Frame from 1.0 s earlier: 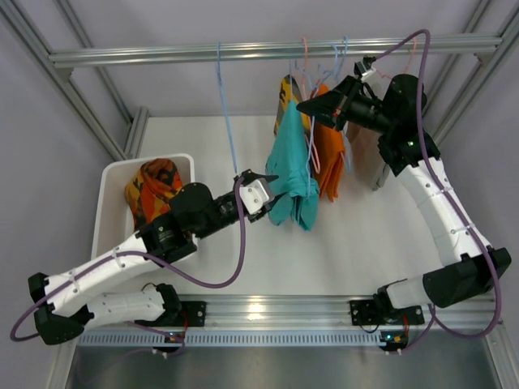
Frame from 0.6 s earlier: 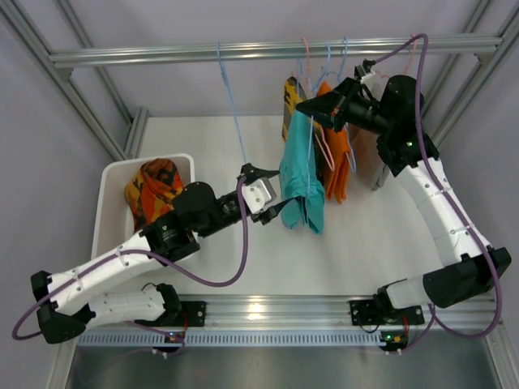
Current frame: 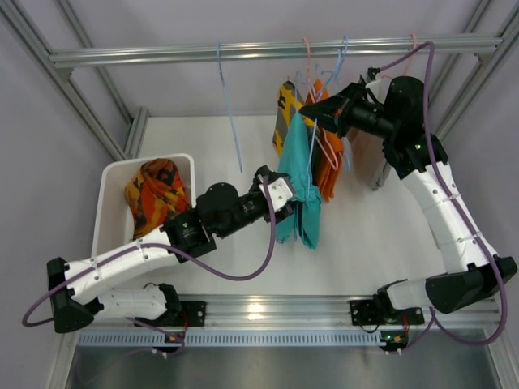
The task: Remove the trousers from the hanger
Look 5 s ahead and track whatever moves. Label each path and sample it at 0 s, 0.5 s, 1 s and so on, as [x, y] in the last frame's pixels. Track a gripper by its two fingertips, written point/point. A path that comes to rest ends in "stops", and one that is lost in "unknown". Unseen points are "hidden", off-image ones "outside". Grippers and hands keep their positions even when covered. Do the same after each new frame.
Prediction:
teal trousers: [298, 185] [297, 186] [297, 188] [298, 185] [299, 181] [300, 177] [298, 182] [286, 155] [264, 111] [123, 90] [115, 184]
light blue wire hanger: [309, 135] [309, 136] [308, 137] [310, 137] [312, 135] [314, 139] [310, 146] [308, 152] [314, 160] [315, 160] [317, 157]
robot's left gripper: [288, 176]/[301, 197] [288, 171]/[302, 193] [285, 167]/[302, 193] [282, 165]/[300, 191] [288, 164]/[304, 187] [302, 168]/[302, 168] [296, 161]/[296, 161] [282, 124]/[282, 124] [225, 37]/[226, 37] [76, 49]/[77, 49] [39, 173]/[40, 173]
robot's right gripper: [301, 109]/[301, 110] [302, 110]/[302, 110] [302, 110]/[302, 111] [302, 110]/[302, 111] [302, 110]/[302, 111] [303, 113]/[303, 113] [305, 126]/[306, 126] [308, 135]/[308, 136] [308, 150]/[308, 150] stops

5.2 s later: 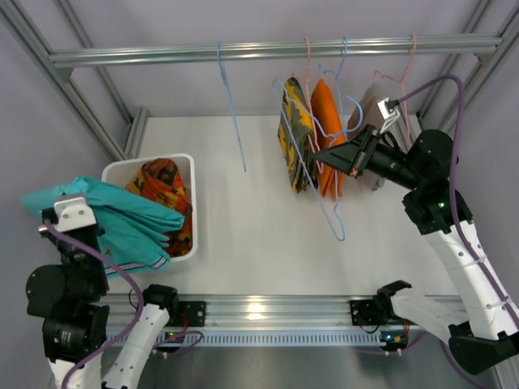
teal trousers: [112, 221] [134, 220] [140, 222] [146, 223] stops
light blue wire hanger: [318, 156] [319, 156] [318, 158] [315, 159] [286, 142] [281, 135] [275, 130] [267, 122] [259, 114] [264, 109] [261, 108]
robot's left gripper: [69, 189]/[69, 189] [120, 193]/[120, 193] [160, 194]/[167, 195] [151, 153]/[185, 161] [195, 129]/[219, 143] [255, 139]/[274, 157] [275, 145]/[289, 153] [278, 145]/[278, 145] [271, 132]/[271, 132] [273, 120]/[273, 120] [259, 118]/[281, 116]
robot's right gripper: [314, 154]/[314, 154] [317, 154]/[317, 154] [319, 156]/[319, 156] [310, 154]/[310, 154] [276, 136]/[276, 136] [267, 120]/[268, 121] [264, 117]/[264, 118] [253, 111]/[275, 124] [273, 127]/[295, 134] [305, 127]/[328, 122] [320, 126]/[346, 121]

